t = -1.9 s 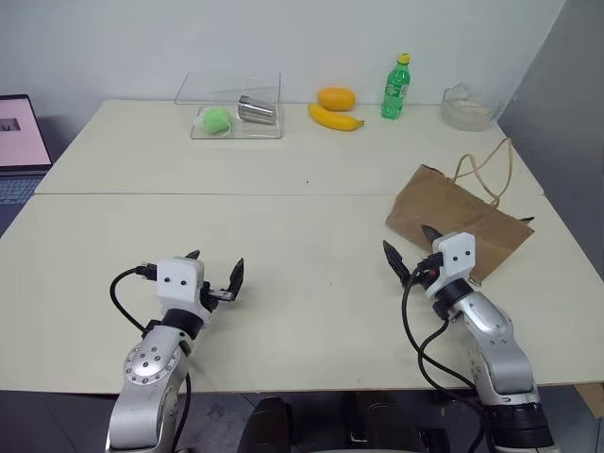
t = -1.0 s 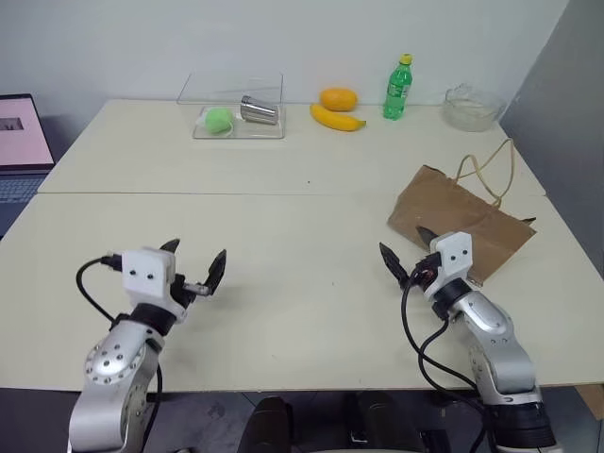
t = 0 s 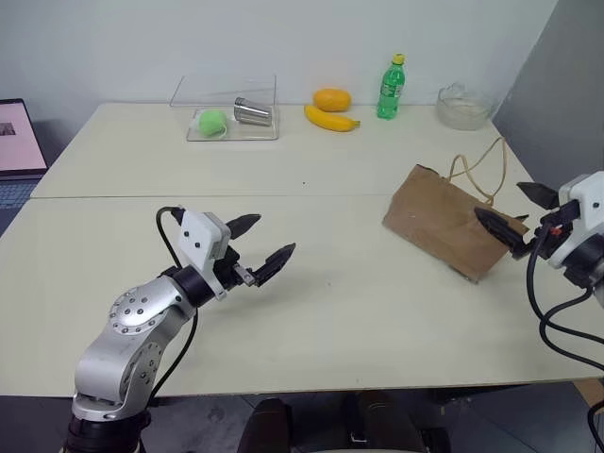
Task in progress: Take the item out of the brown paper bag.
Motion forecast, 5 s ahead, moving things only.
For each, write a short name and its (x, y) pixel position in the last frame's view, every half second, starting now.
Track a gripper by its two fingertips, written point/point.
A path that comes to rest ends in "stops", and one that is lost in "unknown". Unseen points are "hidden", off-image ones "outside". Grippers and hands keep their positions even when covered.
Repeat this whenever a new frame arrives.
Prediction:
brown paper bag: (458, 223) (458, 223) (456, 219) (471, 183) (397, 166) (327, 172) (306, 182) (299, 185) (301, 190) (303, 195) (308, 199)
left gripper: (261, 215)/(295, 243) (262, 213)/(297, 243) (260, 219)/(295, 247) (250, 225)/(286, 250) (247, 232)/(287, 254) (247, 227)/(290, 252) (239, 221)/(284, 243) (236, 212)/(283, 236) (234, 210)/(280, 234) (231, 208)/(278, 231) (229, 206)/(276, 229)
right gripper: (474, 209)/(517, 184) (478, 171)/(519, 159) (488, 159)/(499, 155) (486, 99)/(491, 95) (408, 74)/(413, 70) (315, 87)/(319, 82) (293, 101)/(297, 96) (285, 108)/(289, 103) (288, 117)/(291, 113) (290, 126)/(294, 122) (297, 136)/(300, 131)

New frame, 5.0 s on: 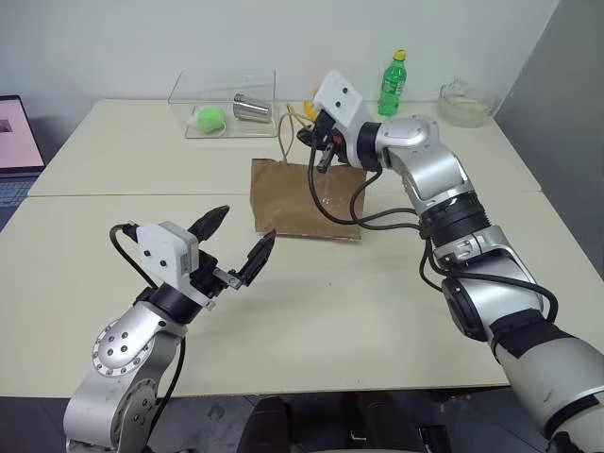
brown paper bag: (308, 199) (312, 202) (312, 203) (312, 203) (312, 203) (312, 203) (312, 230) (312, 262) (312, 262) (312, 262) (314, 242)
left gripper: (229, 206)/(276, 229) (231, 206)/(277, 229) (230, 207)/(277, 232) (220, 231)/(260, 256) (200, 158)/(210, 166) (248, 145)/(252, 150) (273, 205)/(276, 210) (286, 270)/(286, 281) (294, 287)/(286, 324) (324, 294)/(317, 325) (337, 245)/(337, 254)
right gripper: (297, 136)/(300, 131) (300, 141)/(305, 128) (315, 161)/(328, 130) (348, 210)/(364, 176) (336, 241)/(357, 208) (349, 245)/(376, 215) (360, 258)/(387, 227) (364, 278)/(387, 243) (355, 312)/(370, 271) (361, 340)/(370, 296) (350, 362)/(353, 312)

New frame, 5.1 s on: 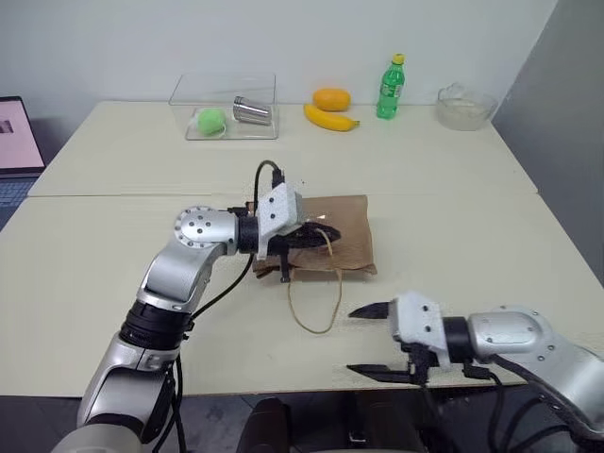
brown paper bag: (314, 237) (314, 237) (314, 231) (315, 225) (316, 221) (314, 218) (312, 215) (314, 218) (314, 210) (315, 213) (310, 211)
left gripper: (339, 232)/(340, 237) (333, 227)/(334, 231) (329, 208)/(330, 212) (319, 164)/(321, 168) (310, 110)/(311, 115) (319, 114)/(320, 119) (328, 117)/(329, 122) (332, 117)/(333, 122) (333, 116)/(334, 121) (332, 116)/(333, 121) (328, 113)/(329, 118)
right gripper: (346, 366)/(348, 315) (325, 357)/(314, 314) (321, 332)/(316, 315) (323, 317)/(322, 313) (327, 314)/(326, 310) (312, 280)/(317, 267) (298, 245)/(309, 223) (301, 238)/(308, 208) (303, 233)/(310, 206) (305, 233)/(310, 207) (312, 233)/(317, 203)

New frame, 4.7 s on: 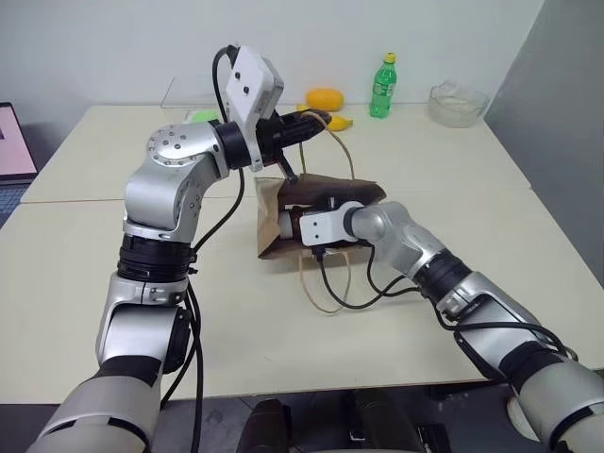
brown paper bag: (318, 214) (305, 209) (304, 212) (314, 223) (313, 227) (313, 228) (307, 219) (304, 212) stops
red ketchup bottle: (318, 223) (317, 213) (313, 216) (310, 230) (312, 230) (312, 230) (308, 228) (305, 226) (312, 226) (326, 214) (347, 183)
left gripper: (329, 115)/(330, 120) (327, 112)/(328, 117) (323, 115)/(324, 120) (318, 123)/(319, 128) (320, 125)/(321, 129) (321, 127)/(322, 132) (323, 127)/(324, 132) (323, 127)/(324, 132) (320, 126)/(321, 131) stops
right gripper: (309, 234)/(314, 209) (315, 233)/(319, 199) (344, 208)/(347, 182) (369, 193)/(372, 177) (337, 233)/(339, 202) (314, 249)/(308, 218) (305, 245)/(297, 218) (303, 240)/(294, 215) (312, 241)/(305, 213) (325, 234)/(326, 198) (342, 210)/(352, 168)

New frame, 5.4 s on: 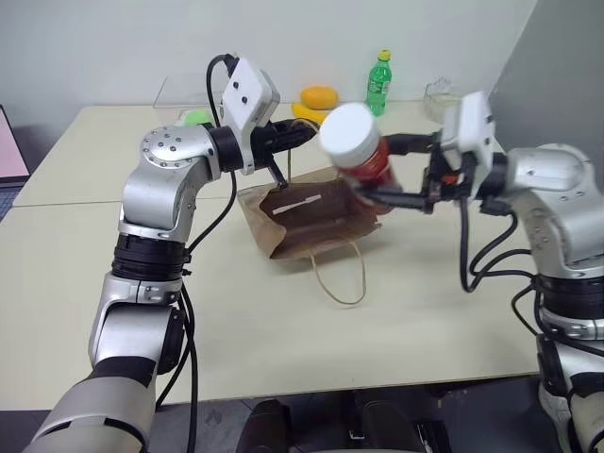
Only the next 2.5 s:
brown paper bag: (309, 211) (308, 211) (306, 206) (300, 198) (290, 185) (293, 187)
red ketchup bottle: (363, 159) (431, 212) (444, 223) stops
left gripper: (316, 125)/(317, 129) (318, 127)/(319, 131) (304, 124)/(305, 128) (280, 118)/(284, 127) (238, 117)/(263, 139) (168, 135)/(218, 153)
right gripper: (355, 192)/(373, 144) (426, 229)/(428, 195) (408, 243)/(415, 204) (357, 246)/(378, 201) (329, 229)/(355, 192) (342, 226)/(376, 193)

